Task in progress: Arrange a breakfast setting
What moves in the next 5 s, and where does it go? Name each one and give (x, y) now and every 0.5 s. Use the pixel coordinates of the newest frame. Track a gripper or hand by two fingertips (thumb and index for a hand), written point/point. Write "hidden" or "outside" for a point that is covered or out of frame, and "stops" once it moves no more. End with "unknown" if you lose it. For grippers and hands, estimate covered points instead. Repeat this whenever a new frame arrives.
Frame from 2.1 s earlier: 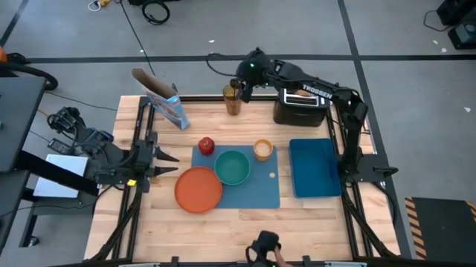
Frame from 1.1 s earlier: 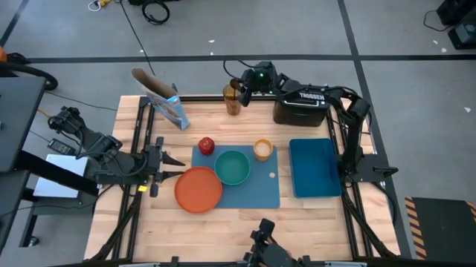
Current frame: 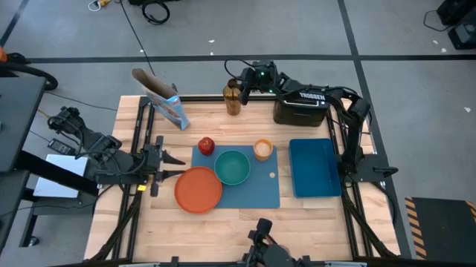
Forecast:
metal spoon: (234, 95) (231, 96) (231, 96) (230, 94) (235, 84) (249, 111) (260, 151) (266, 198) (265, 193) (265, 188) (264, 184)
human hand: (269, 237)/(263, 243) (264, 235)/(258, 241) (263, 236)/(257, 242) (268, 242)/(260, 247) (284, 258)/(278, 261) outside outside outside outside outside outside
robot's left gripper: (186, 164)/(186, 171) (188, 159)/(188, 166) (188, 159)/(188, 166) (188, 159)/(188, 166) (188, 159)/(188, 166) (188, 158)/(188, 165) (188, 158)/(188, 165) (187, 162)/(187, 169) (186, 172)/(185, 180) stops
robot's right gripper: (232, 84)/(234, 79) (229, 88)/(231, 82) (228, 84)/(229, 82) (228, 80)/(228, 80) (237, 65)/(237, 65) (257, 69)/(257, 69) (261, 131)/(261, 131) (270, 178)/(270, 178) (265, 181)/(265, 181) (266, 170)/(266, 170) (267, 166)/(267, 166)

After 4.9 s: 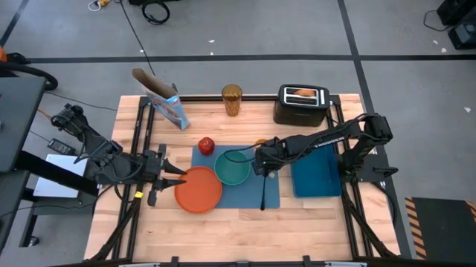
robot's right gripper: (267, 166)/(267, 166) (267, 162)/(267, 162) (267, 169)/(267, 169) (266, 172)/(266, 172) (264, 171)/(264, 171) (265, 170)/(267, 170) (264, 176)/(267, 174) (261, 190)/(265, 188) (262, 186)/(263, 186) (264, 179)/(265, 179) (263, 179)/(265, 179)

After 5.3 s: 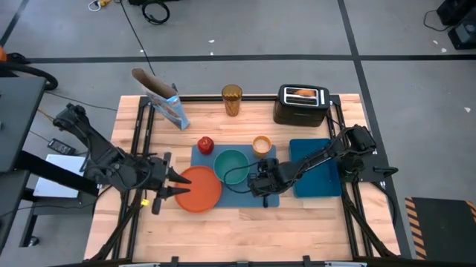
light blue cereal box: (162, 99) (162, 99) (162, 99) (162, 99) (163, 100) (163, 101) (164, 102) (165, 104) (169, 106) (179, 112) (188, 114)
robot's left gripper: (191, 183)/(190, 190) (194, 189)/(192, 196) (199, 204)/(197, 211) (199, 123)/(207, 133) (171, 93)/(181, 100) (170, 93)/(180, 99) (169, 108)/(175, 113) (170, 106)/(170, 106) (166, 103)/(166, 103) (170, 111)/(170, 111) (178, 106)/(178, 106)
robot's right gripper: (263, 180)/(265, 180) (263, 178)/(266, 178) (260, 195)/(261, 193) (253, 183)/(258, 172) (273, 159)/(278, 144) (277, 155)/(281, 141) (273, 160)/(276, 146) (252, 163)/(254, 148) (223, 157)/(228, 137) (211, 140)/(218, 121) (207, 133)/(215, 113)

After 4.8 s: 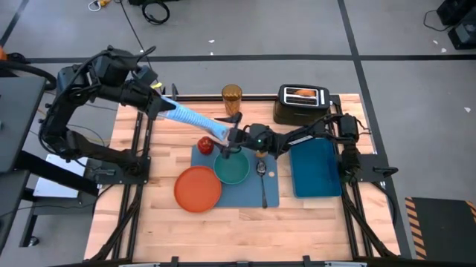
light blue cereal box: (186, 116) (192, 112) (198, 111) (206, 113) (243, 144) (268, 150) (272, 152) (265, 152) (258, 152) (251, 153) (248, 154)
robot's left gripper: (176, 108)/(176, 108) (181, 102)/(181, 102) (182, 98)/(183, 100) (154, 69)/(154, 81) (161, 86)/(161, 96) (194, 104)/(193, 115) (205, 126)/(205, 136) (192, 139)/(193, 149) (190, 138)/(190, 148) stops
robot's right gripper: (208, 139)/(214, 119) (208, 128)/(215, 112) (211, 122)/(215, 115) (229, 127)/(233, 120) (271, 155)/(271, 147) (297, 153)/(297, 146) (299, 152)/(299, 145) (294, 152)/(294, 144) (289, 149)/(289, 141) (282, 147)/(281, 140) (279, 147)/(277, 139)

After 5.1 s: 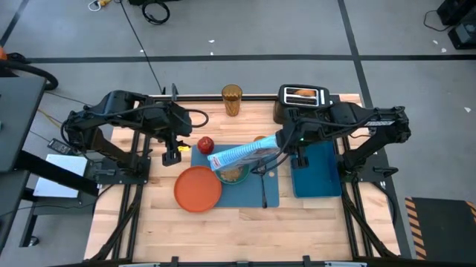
light blue cereal box: (247, 154) (245, 158) (247, 156) (249, 154) (247, 155) (245, 157) (244, 158) (243, 159) (258, 152) (274, 151) (273, 147)
robot's left gripper: (189, 136)/(189, 147) (189, 135)/(190, 145) (189, 135)/(190, 145) (190, 135)/(191, 145) (191, 134)/(192, 144) (191, 133)/(192, 144) (191, 133)/(192, 144) (192, 133)/(193, 144) (194, 132)/(194, 143) (198, 139)/(197, 150) (203, 150)/(201, 161)
robot's right gripper: (279, 147)/(278, 139) (277, 150)/(275, 142) (282, 148)/(281, 140) (282, 148)/(281, 140) (279, 149)/(278, 141) (278, 150)/(277, 142) (279, 150)/(278, 142) (277, 151)/(276, 143) (289, 148)/(289, 139) (303, 153)/(303, 145) (306, 153)/(306, 145)

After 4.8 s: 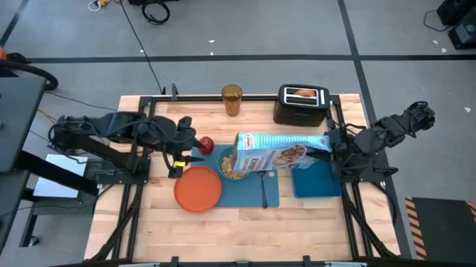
light blue cereal box: (280, 152) (263, 138) (246, 125) (236, 123) (233, 130) (230, 121) (209, 105) (183, 97) (165, 98) (161, 97) (158, 99)
robot's left gripper: (206, 148)/(205, 159) (208, 149)/(207, 160) (223, 137)/(221, 155) (225, 126)/(225, 144) (221, 127)/(217, 146) (217, 125)/(216, 132) (201, 119)/(201, 119) (171, 102)/(171, 103) (158, 109)/(158, 109) (155, 110)/(162, 112) (152, 117)/(162, 119)
robot's right gripper: (306, 154)/(306, 147) (298, 148)/(298, 140) (271, 141)/(272, 133) (262, 148)/(262, 139) (258, 144)/(259, 136) (255, 142)/(256, 133) (255, 144)/(261, 126) (265, 142)/(273, 122) stops

